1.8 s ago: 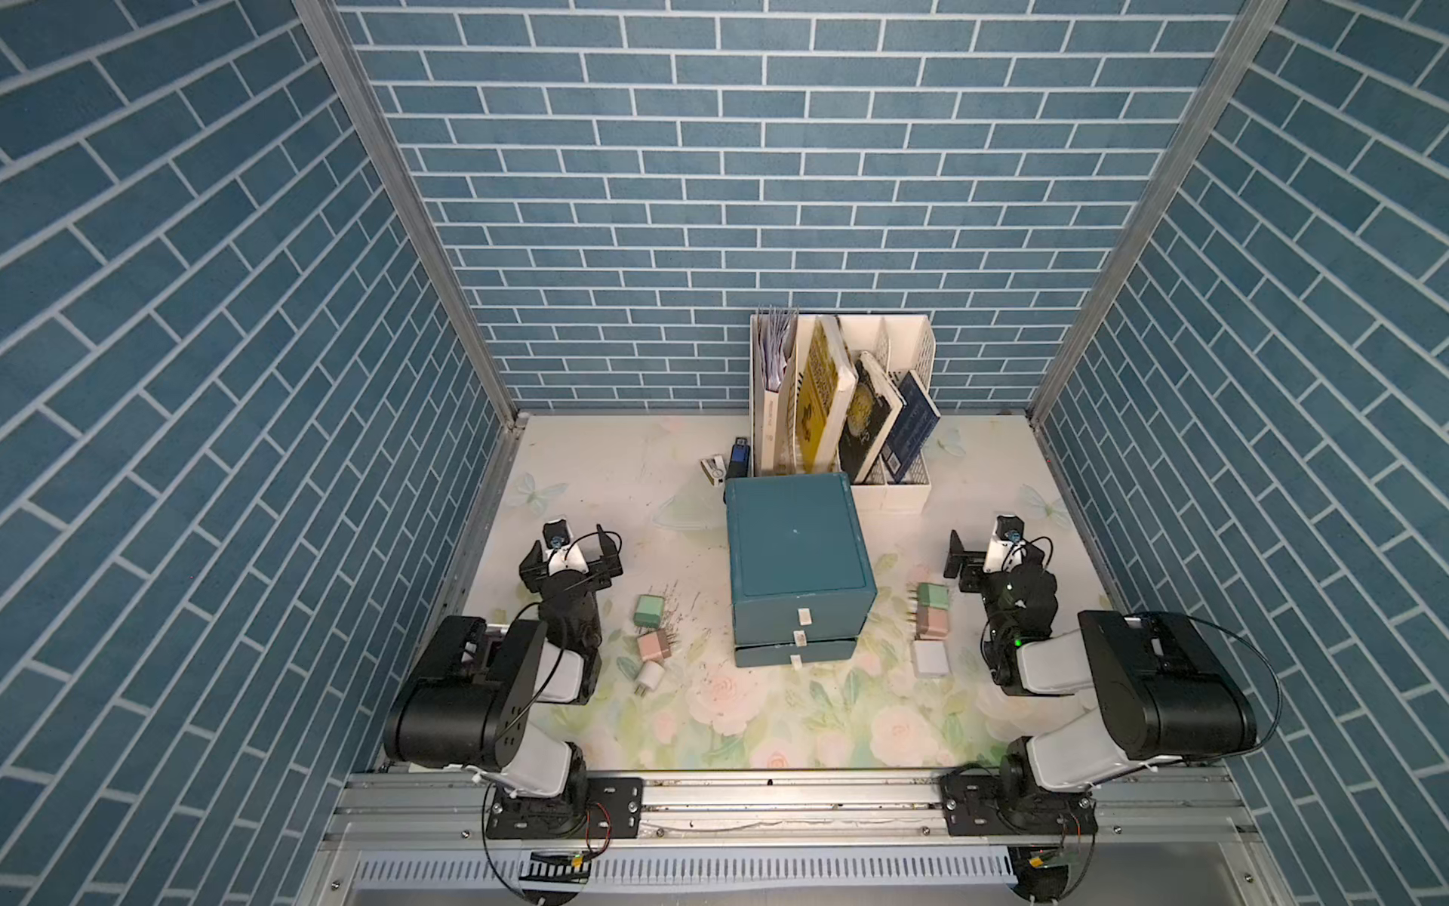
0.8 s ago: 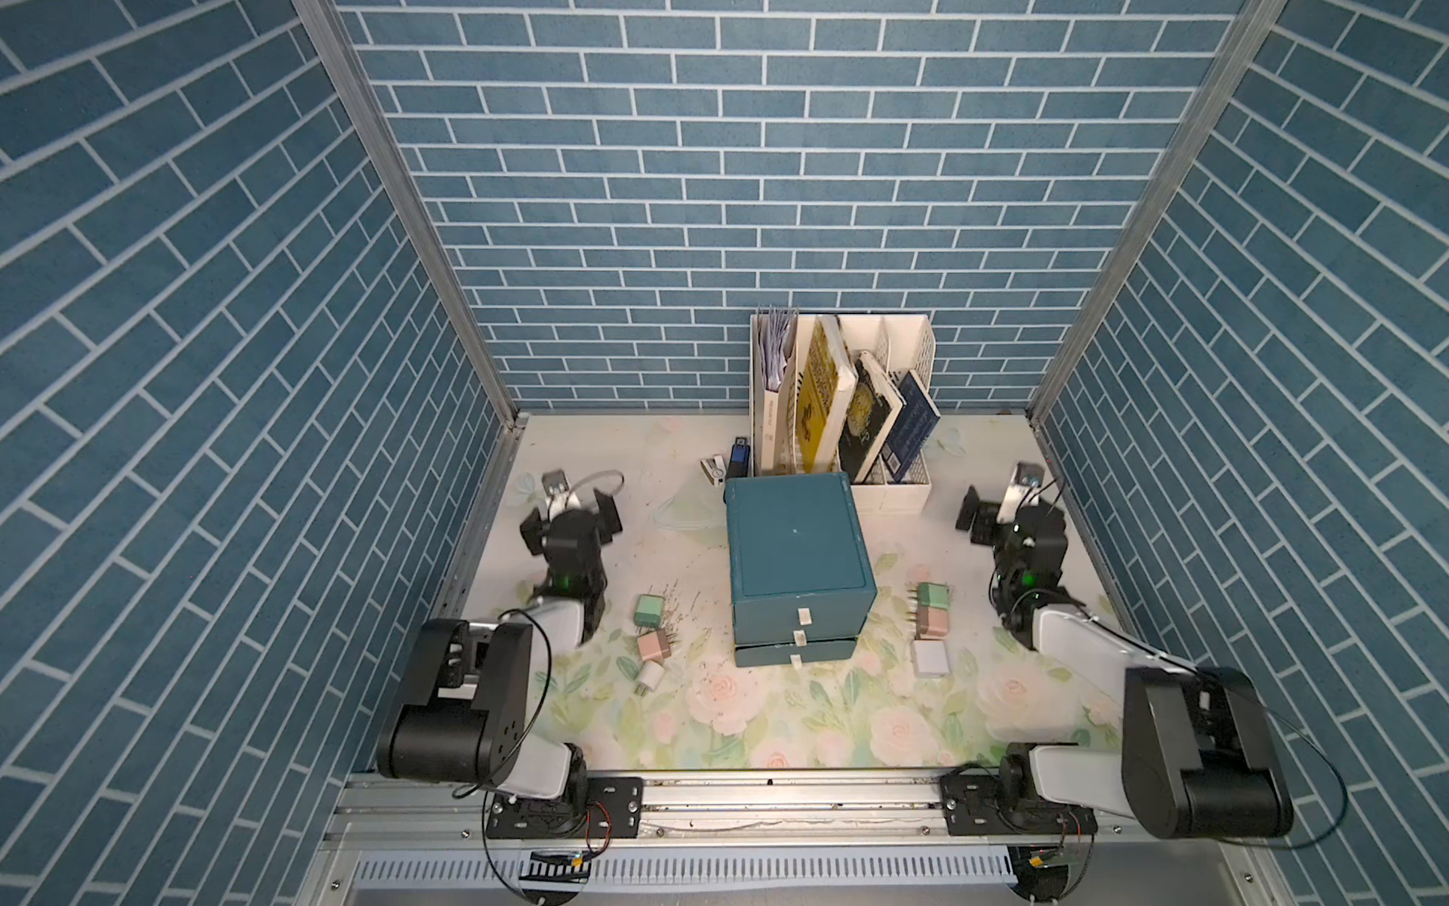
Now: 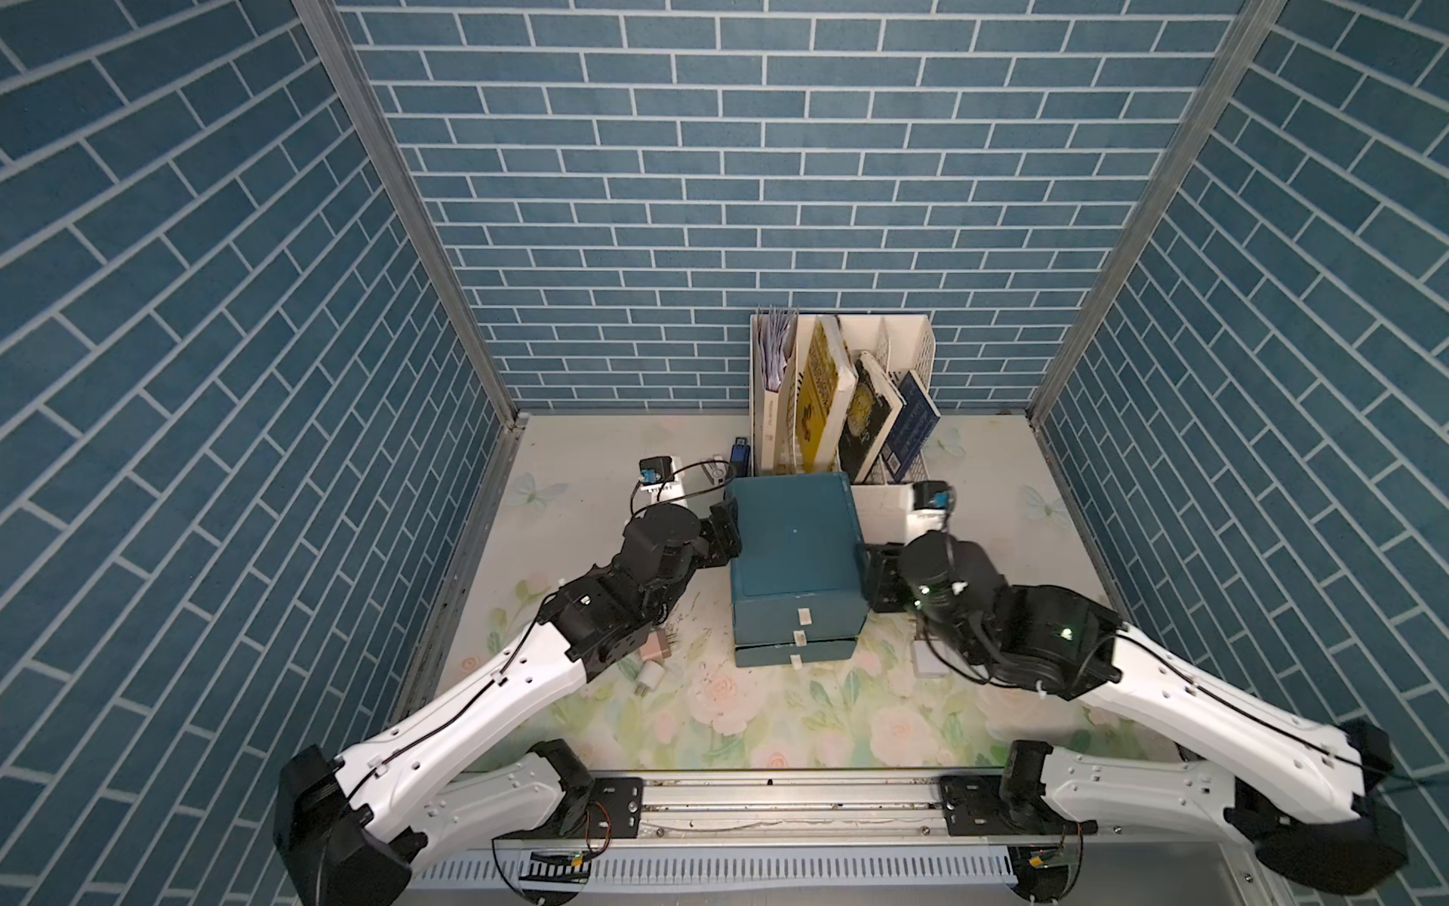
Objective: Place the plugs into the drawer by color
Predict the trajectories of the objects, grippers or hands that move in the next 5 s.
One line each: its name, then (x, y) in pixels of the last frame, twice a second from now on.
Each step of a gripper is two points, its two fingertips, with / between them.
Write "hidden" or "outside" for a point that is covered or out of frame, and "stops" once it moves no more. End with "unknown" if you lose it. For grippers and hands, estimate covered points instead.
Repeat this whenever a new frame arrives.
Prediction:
teal upper drawer: (804, 607) (804, 607) (804, 607) (804, 607) (803, 615) (803, 630) stops
robot's left gripper: (690, 510)/(735, 503) (718, 544)/(760, 544) (718, 550)/(760, 552) (720, 560)/(761, 563) (719, 554)/(755, 556) (726, 546)/(757, 547) (724, 546)/(756, 545) (711, 543)/(752, 543) (707, 544)/(748, 544) (712, 557)/(753, 558) (710, 563)/(751, 564)
robot's right gripper: (850, 549)/(881, 548) (778, 589)/(811, 583) (785, 641)/(828, 631) (796, 616)/(820, 615) (796, 630)/(798, 629) (800, 672)/(802, 671) (802, 690)/(807, 688) (805, 651)/(860, 632) (940, 539)/(989, 556) (935, 584)/(979, 598) (917, 584)/(957, 596)

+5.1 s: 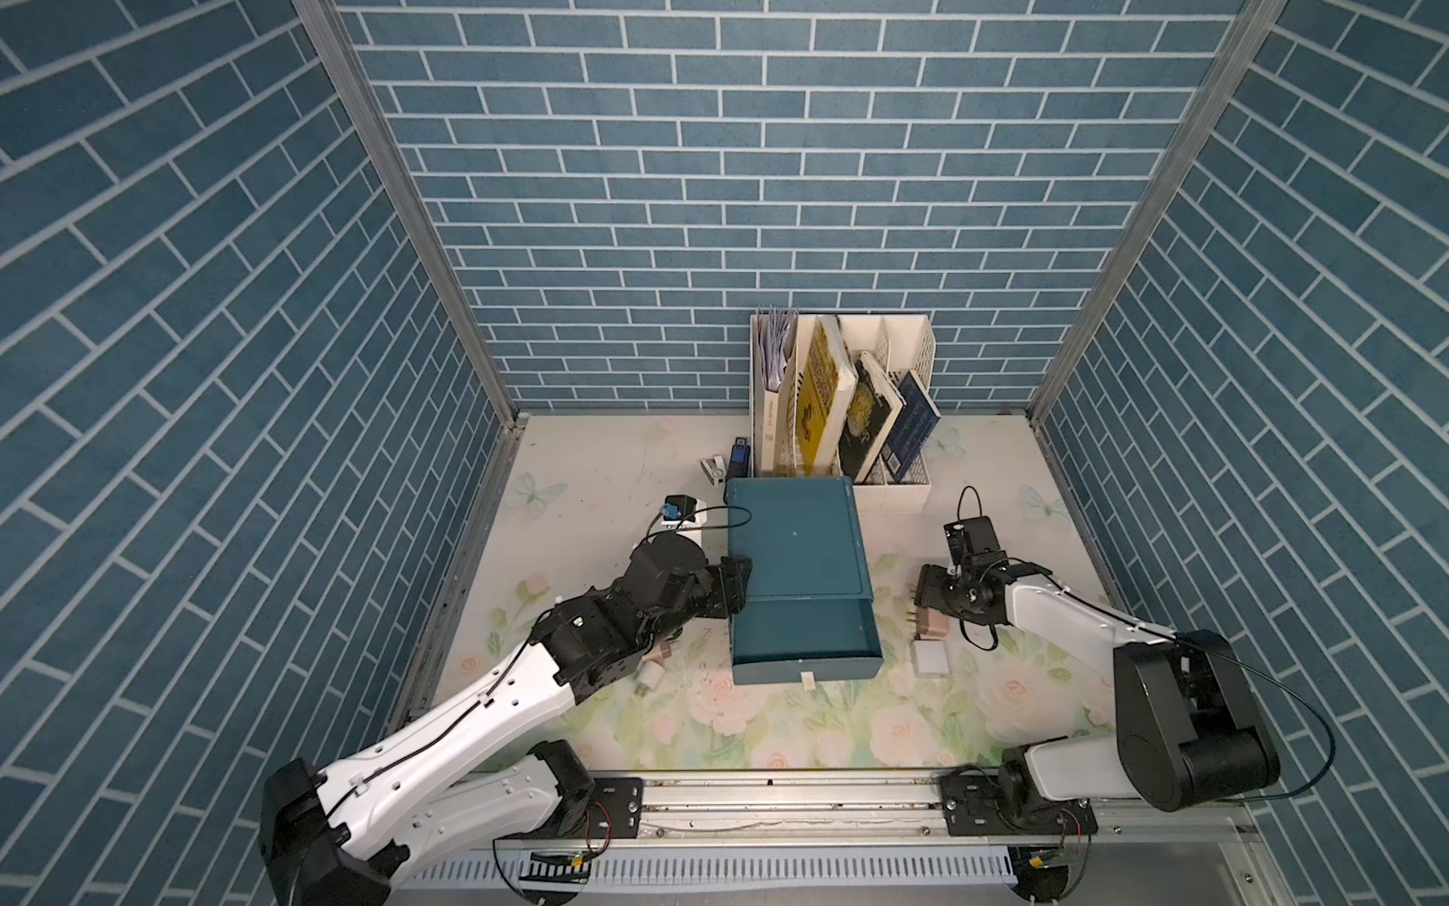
green plug: (933, 596) (933, 596) (895, 548) (826, 616) (817, 633) stops
green plug: hidden hidden hidden hidden hidden (648, 612) (648, 612) hidden hidden hidden (702, 501)
robot's left gripper: (710, 563)/(751, 564) (708, 563)/(749, 564) (707, 563)/(748, 563) (703, 561)/(745, 560) (702, 558)/(744, 556) (616, 535)/(664, 518) (617, 598)/(659, 579) (627, 614)/(665, 597) (642, 615)/(672, 604) (637, 607)/(661, 599) (695, 505)/(723, 507)
robot's right gripper: (918, 591)/(955, 601) (926, 590)/(952, 597) (884, 524)/(913, 522) (812, 625)/(839, 608) (802, 628)/(847, 608) (844, 564)/(897, 561) (909, 582)/(959, 592) (907, 593)/(955, 603) (903, 593)/(949, 603) (902, 588)/(945, 598) (915, 577)/(957, 588)

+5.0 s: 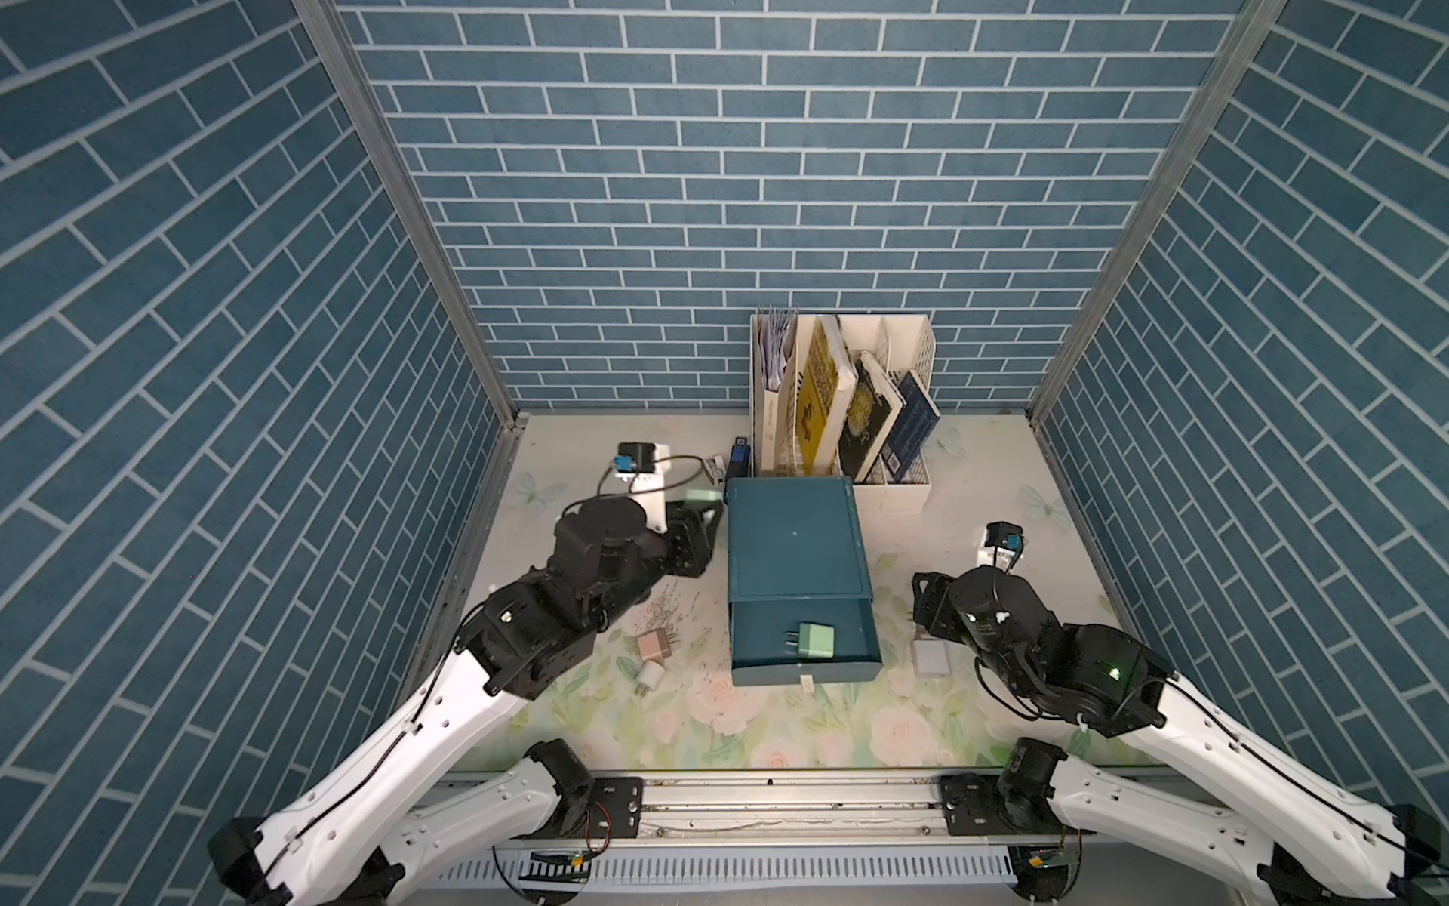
teal upper drawer: (804, 639) (804, 639) (804, 639) (804, 639) (804, 639) (804, 637) (802, 619) (803, 596) (792, 589) stops
teal lower drawer: hidden hidden hidden hidden hidden hidden (795, 642) (801, 625) (790, 615) stops
green plug: (702, 501) (788, 579) (773, 635) (763, 652) (763, 652) (763, 650) (763, 614) hidden hidden hidden hidden
robot's left gripper: (694, 505)/(722, 506) (788, 588)/(817, 603) (773, 582)/(813, 602) (690, 515)/(738, 515) (717, 537)/(755, 537) (728, 544)/(763, 545) (728, 547)/(760, 549) (726, 547)/(757, 550) (727, 530)/(756, 532) stops
robot's right gripper: (915, 577)/(957, 588) (915, 577)/(957, 587) (903, 574)/(953, 580) (836, 612)/(857, 595) (786, 754)/(806, 724) (794, 694)/(824, 680) (785, 641)/(812, 635) (788, 598)/(812, 595) (771, 600)/(794, 595) (799, 638)/(830, 635) (786, 639)/(811, 641)

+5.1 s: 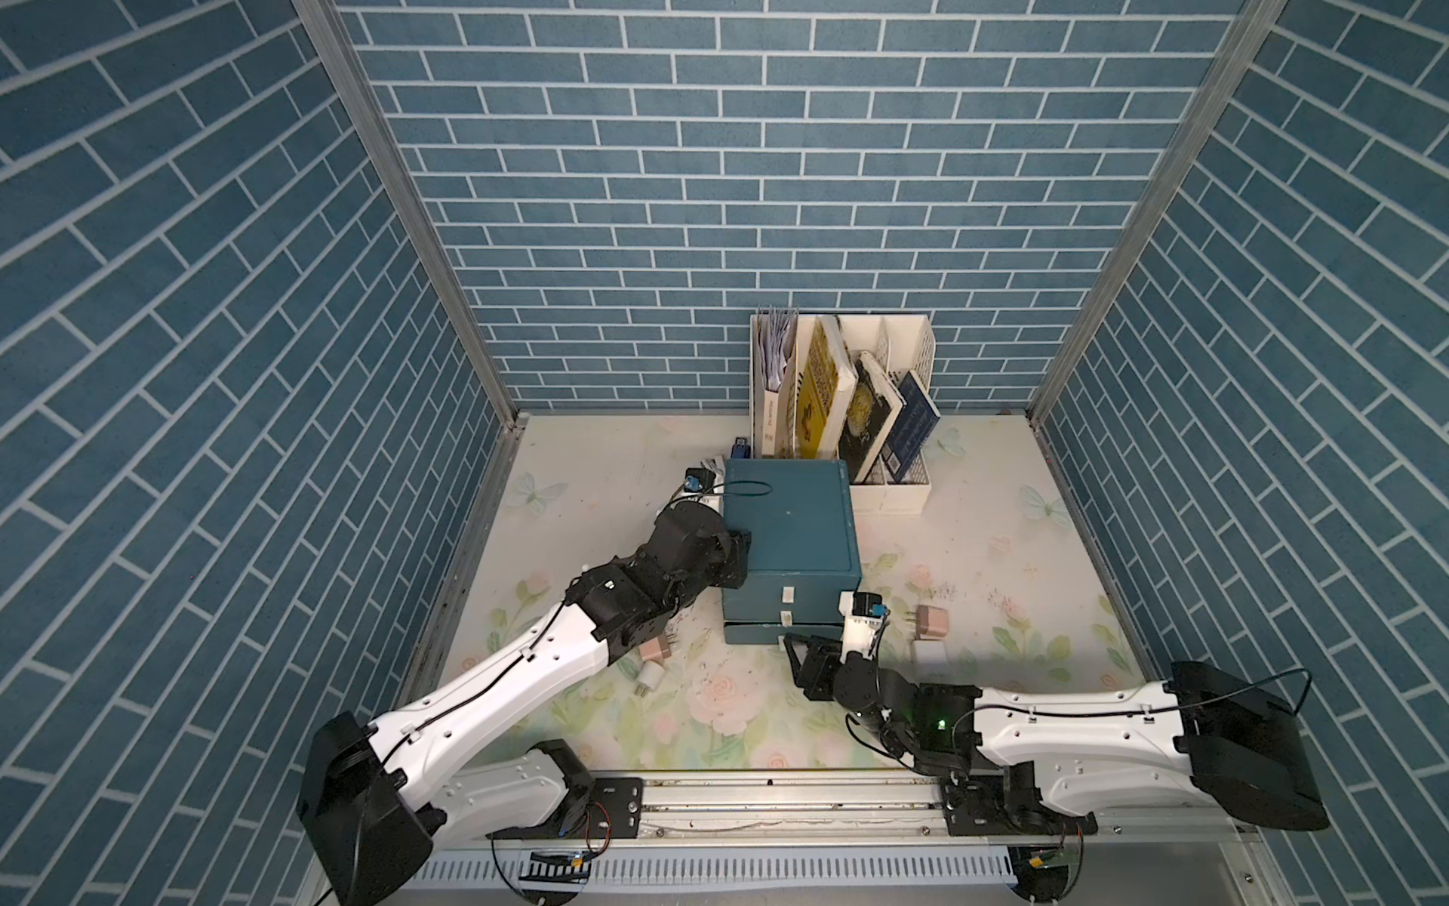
teal lower drawer: (788, 614) (788, 614) (788, 616) (788, 630) (792, 641) (792, 643) (801, 638) (799, 637) (776, 640) (779, 643) (788, 646)
robot's right gripper: (786, 638)/(809, 641) (779, 629)/(798, 632) (784, 624)/(784, 624) (789, 666)/(789, 666) (798, 696)/(798, 696) (778, 680)/(830, 675) (893, 574)/(936, 586) (892, 582)/(930, 592) (855, 570)/(888, 572) (876, 570)/(922, 576) (915, 607)/(963, 621)

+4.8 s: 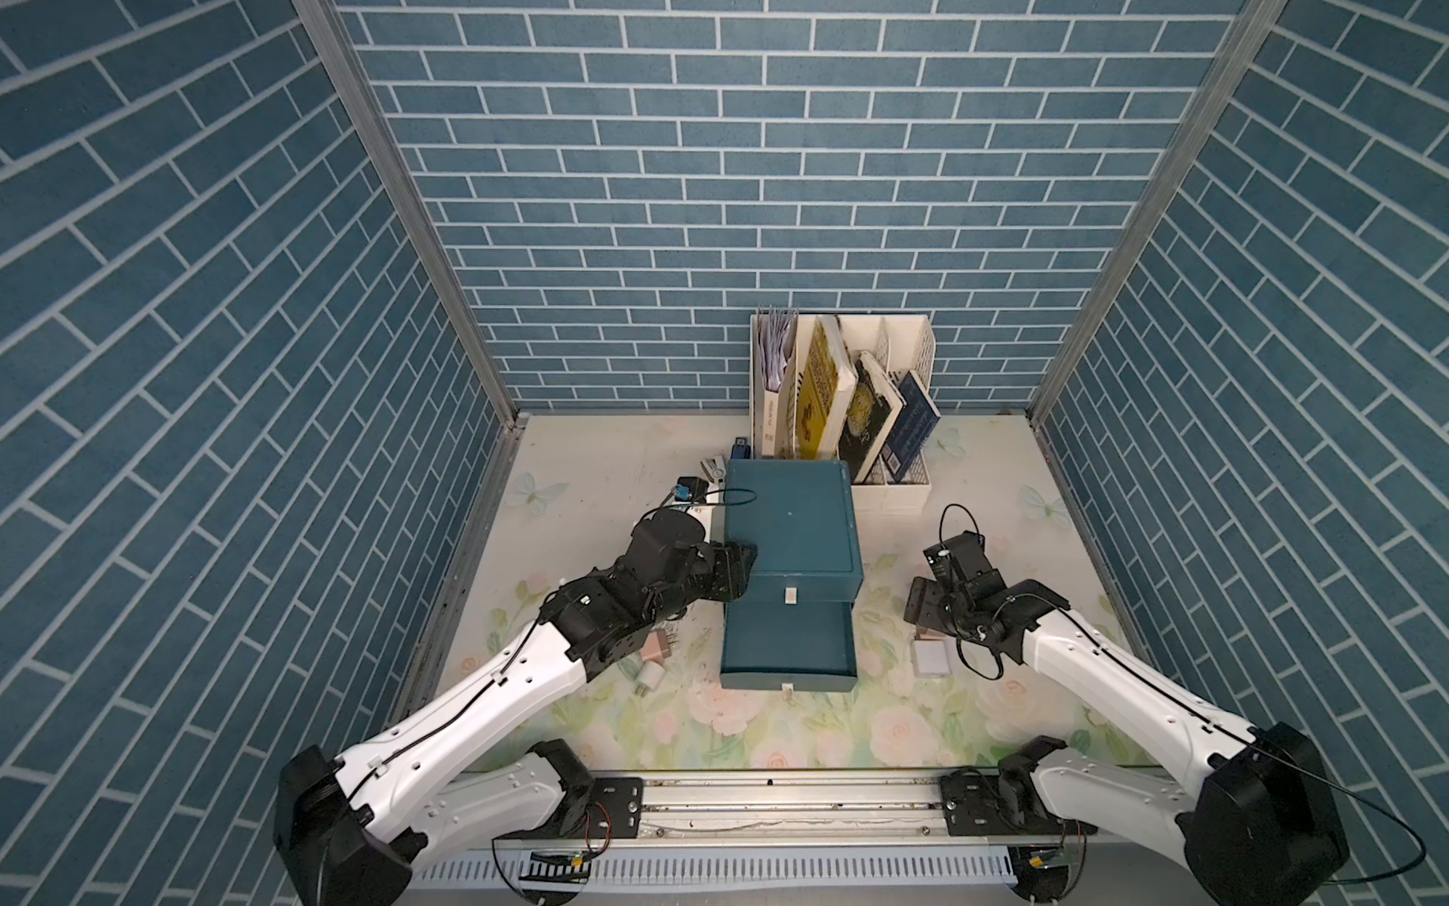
pink plug: (931, 621) (931, 621) (931, 621) (934, 618) (926, 595) (863, 615) (828, 649) stops
robot's left gripper: (725, 548)/(757, 551) (705, 543)/(742, 545) (703, 543)/(740, 545) (704, 548)/(740, 550) (708, 548)/(744, 550) (719, 550)/(753, 551) (725, 553)/(757, 554) (689, 542)/(729, 538) (612, 618)/(654, 599) (634, 636)/(673, 618) (630, 647)/(666, 629)
robot's right gripper: (911, 602)/(960, 616) (922, 615)/(963, 628) (920, 614)/(955, 624) (923, 617)/(949, 624) (918, 579)/(945, 583) (835, 642)/(862, 631) (812, 647)/(846, 638) (807, 627)/(855, 617) (843, 605)/(884, 601) (872, 612)/(912, 613) (880, 611)/(920, 614)

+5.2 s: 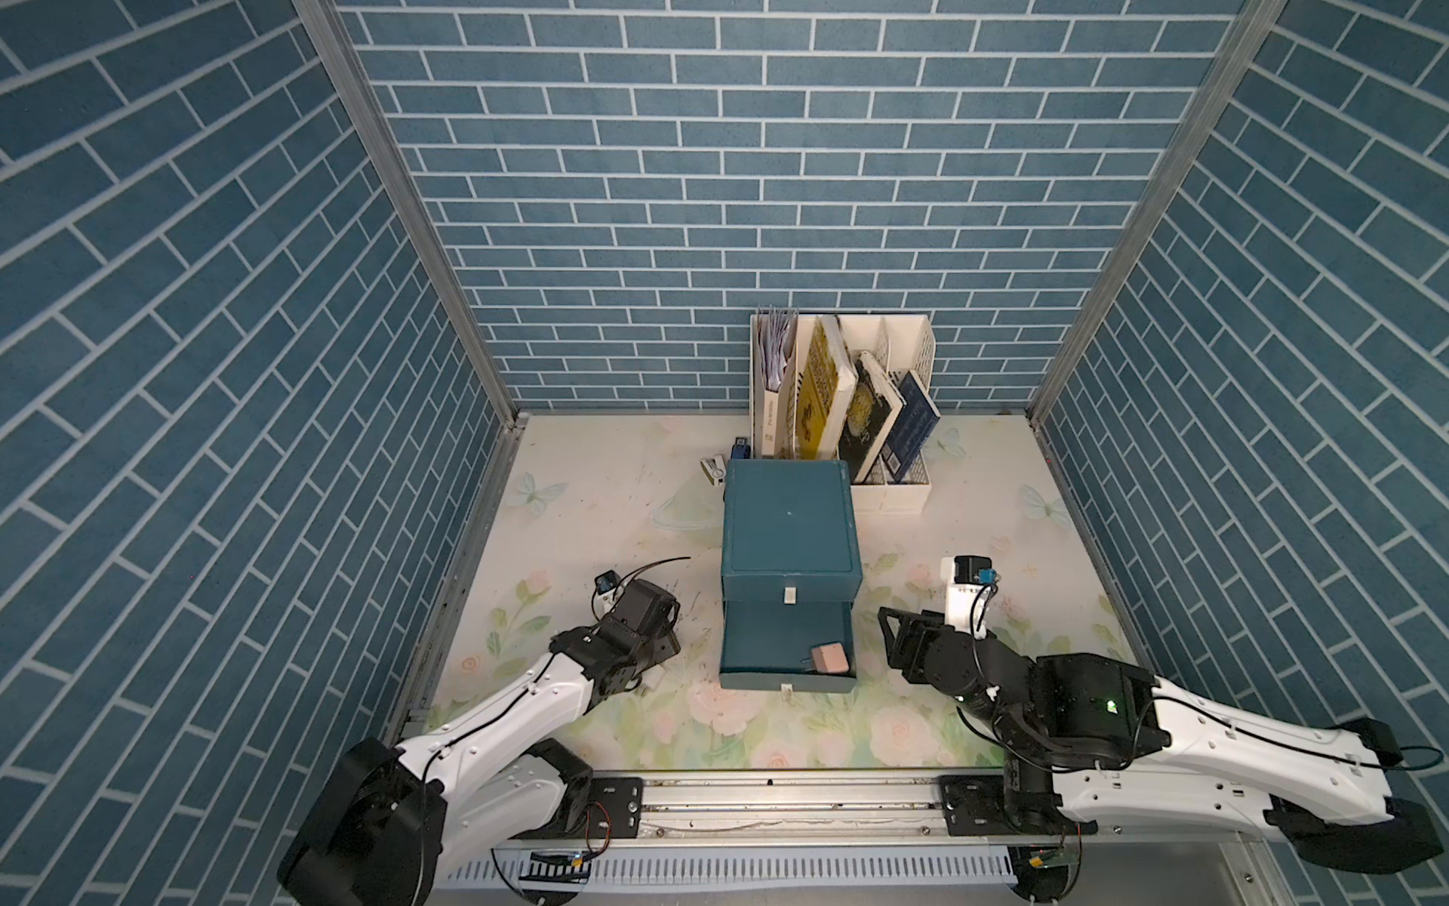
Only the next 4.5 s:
pink plug: hidden hidden hidden (677, 541) (760, 605) hidden (768, 655) stops
robot's left gripper: (633, 649)/(667, 631) (639, 648)/(670, 634) (639, 632)/(666, 619) (642, 535)/(670, 524) (767, 606)/(797, 621) (762, 617)/(794, 631) (748, 566)/(798, 579) (689, 526)/(743, 523) (709, 539)/(751, 538) (718, 539)/(751, 538)
robot's right gripper: (880, 611)/(920, 614) (878, 611)/(919, 614) (878, 614)/(918, 617) (881, 608)/(919, 612) (881, 605)/(919, 609) (874, 610)/(914, 613) (827, 630)/(871, 618) (782, 709)/(822, 683) (774, 757)/(815, 732) (760, 698)/(800, 687)

